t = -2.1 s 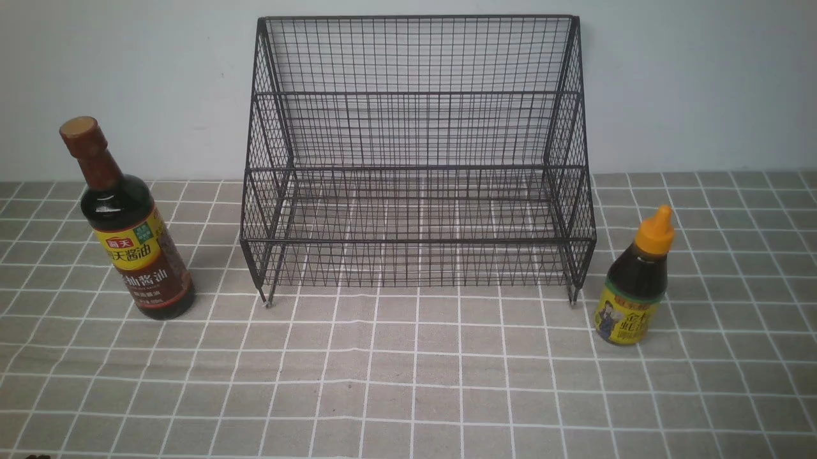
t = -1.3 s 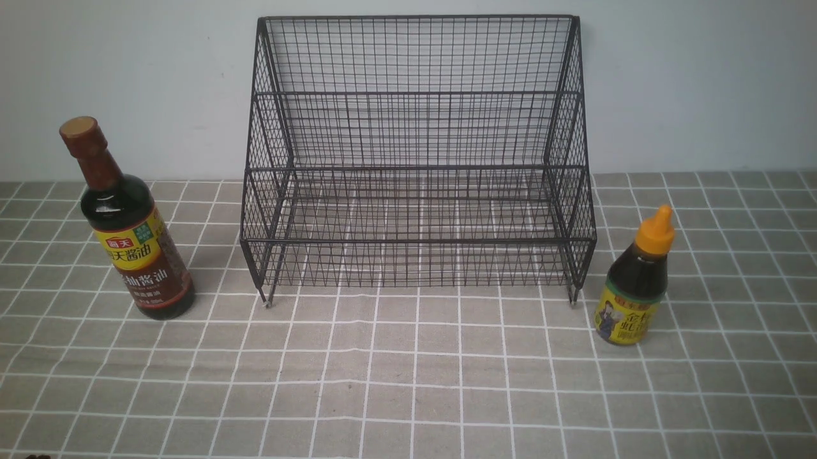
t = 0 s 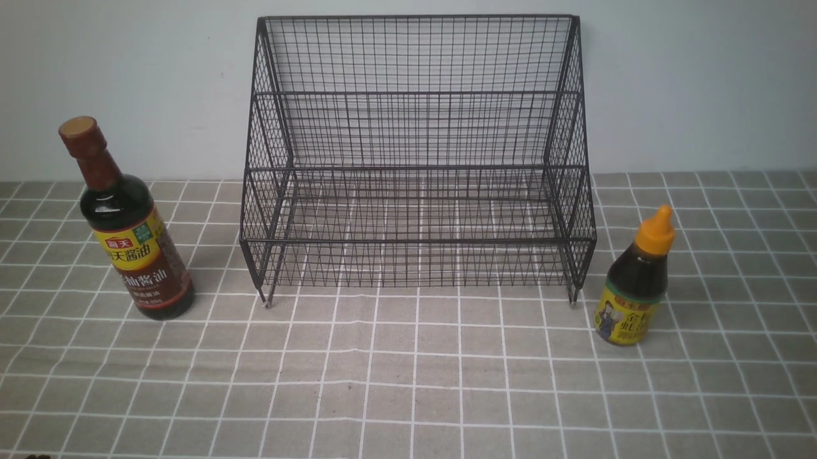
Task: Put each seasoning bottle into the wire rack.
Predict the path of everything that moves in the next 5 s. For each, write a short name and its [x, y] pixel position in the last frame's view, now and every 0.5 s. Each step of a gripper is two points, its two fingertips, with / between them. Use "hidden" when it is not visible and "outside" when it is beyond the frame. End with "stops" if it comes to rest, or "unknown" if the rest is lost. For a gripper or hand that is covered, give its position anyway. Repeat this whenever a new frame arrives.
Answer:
small sauce bottle with orange cap: [634, 282] [634, 282] [634, 282] [646, 223] [657, 165] [544, 147] [512, 198] [511, 212] stops
robot's right gripper: outside [727, 185]/[761, 178] [639, 227]/[694, 212] [637, 247]/[665, 241] [687, 134]/[720, 123] [527, 88]/[554, 75] [500, 169]/[523, 157] [513, 130]/[560, 109] outside outside outside

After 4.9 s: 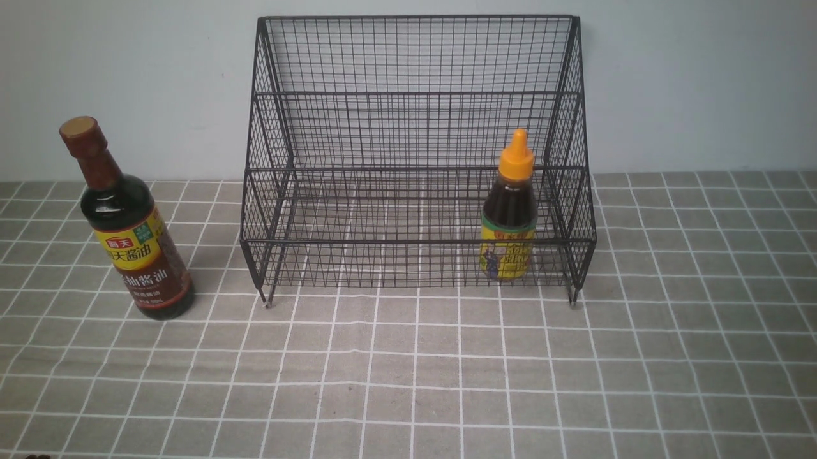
tall soy sauce bottle with brown cap: [130, 227] [130, 227] [130, 227] [130, 227] [130, 227] [130, 227] [130, 227] [130, 227] [128, 227] [120, 95] [221, 42]
robot's left gripper: outside outside outside outside outside outside outside/[35, 115] outside/[60, 96] [47, 110]/[79, 106] outside outside

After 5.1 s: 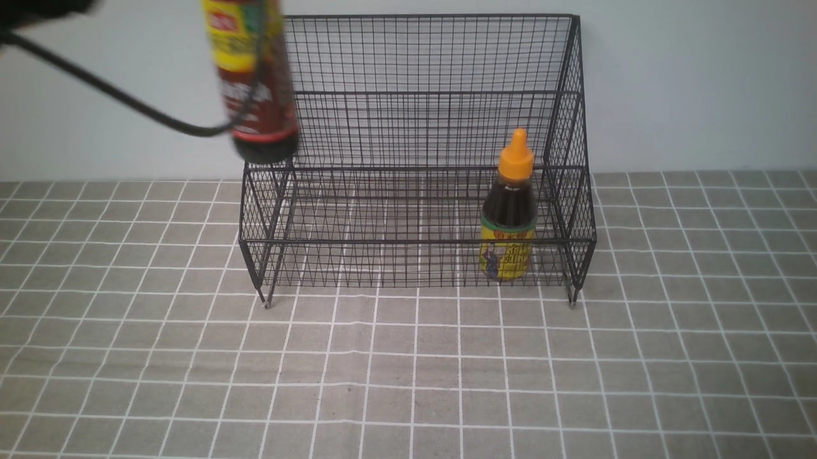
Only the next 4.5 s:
tall soy sauce bottle with brown cap: [246, 36] [311, 96] [327, 140] stops
robot's left gripper: outside outside [295, 4]/[329, 7] outside outside outside outside outside outside outside

